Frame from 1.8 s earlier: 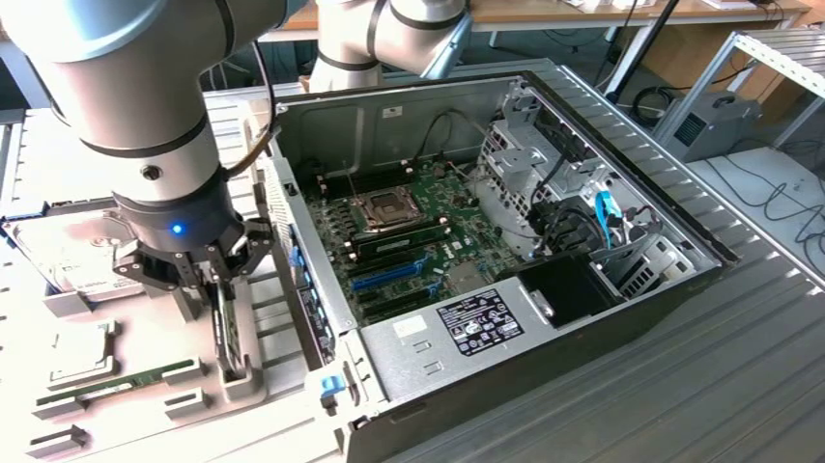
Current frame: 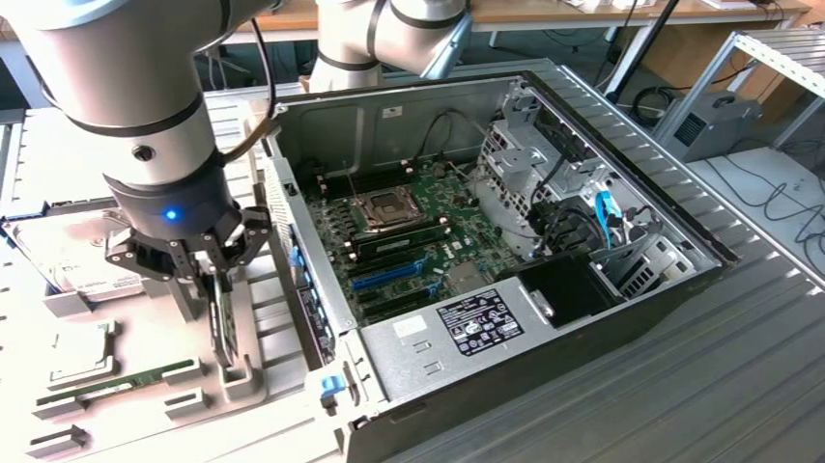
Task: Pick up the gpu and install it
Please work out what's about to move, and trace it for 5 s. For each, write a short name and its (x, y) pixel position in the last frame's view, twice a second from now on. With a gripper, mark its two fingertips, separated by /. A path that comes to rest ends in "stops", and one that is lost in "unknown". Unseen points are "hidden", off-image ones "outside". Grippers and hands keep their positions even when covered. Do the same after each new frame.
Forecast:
green graphics card: (223, 311) (222, 310) (221, 308) (220, 306) (219, 305) (218, 302) (218, 300) (217, 298) (216, 296) (215, 293) (211, 285)
gripper: (226, 286)/(209, 290) (226, 284)/(208, 288) (225, 282)/(207, 286) (224, 279)/(206, 283) (223, 277)/(205, 281) (223, 275)/(205, 279) (222, 273)/(204, 276) (221, 270)/(203, 274) (220, 267)/(202, 271) (219, 265)/(201, 269) (214, 248)/(194, 252)

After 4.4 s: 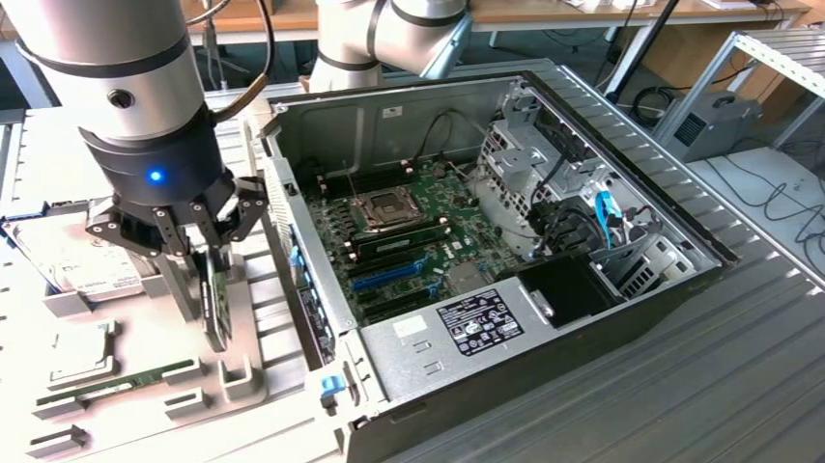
green graphics card: (215, 295) (212, 286) (209, 278) (206, 270) (202, 262) (202, 261) (202, 259) (201, 258) stops
gripper: (219, 265)/(201, 269) (215, 253)/(196, 257) (210, 237)/(190, 241) (208, 231)/(187, 234) (207, 229)/(186, 233) (207, 227)/(186, 231) (206, 226)/(185, 230) (206, 224)/(185, 228) stops

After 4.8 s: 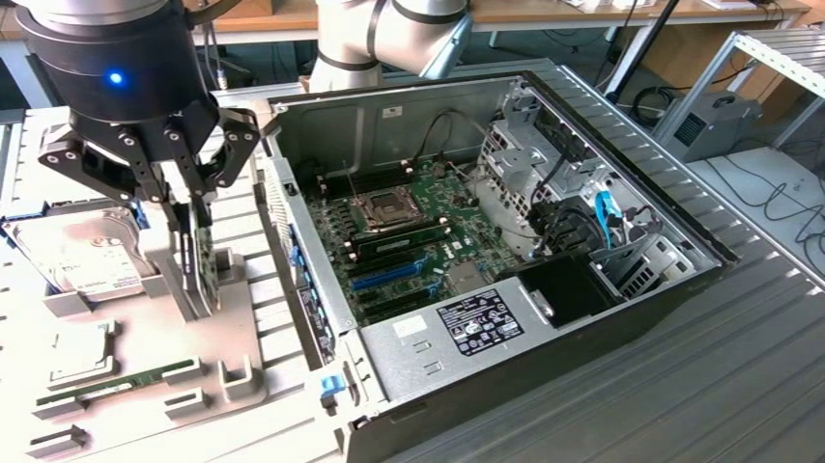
gripper: (204, 220)/(183, 224) (204, 218)/(182, 222) (203, 217)/(182, 220) (203, 215)/(181, 219) (202, 214)/(180, 217) (202, 212)/(180, 216) (201, 210)/(179, 214) (200, 208)/(178, 212) stops

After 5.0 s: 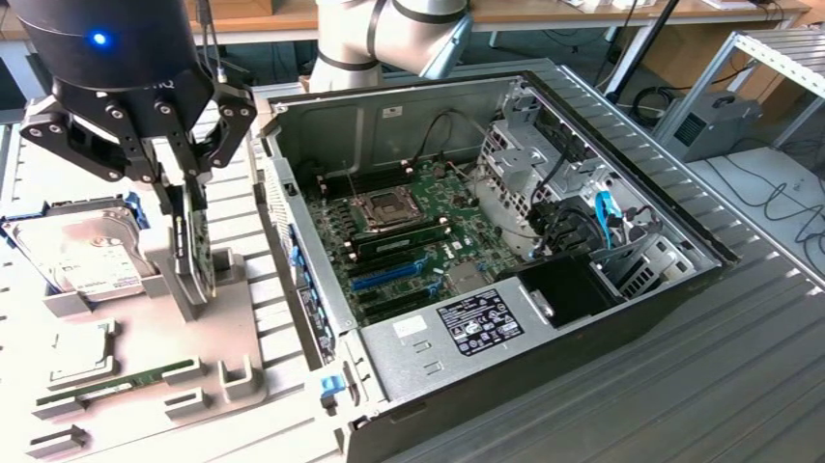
gripper: (199, 203)/(176, 207) (198, 202)/(176, 206) (198, 201)/(175, 204) (197, 199)/(175, 203) (197, 197)/(174, 201) (196, 196)/(173, 200) (196, 195)/(173, 198) (196, 193)/(172, 197) stops

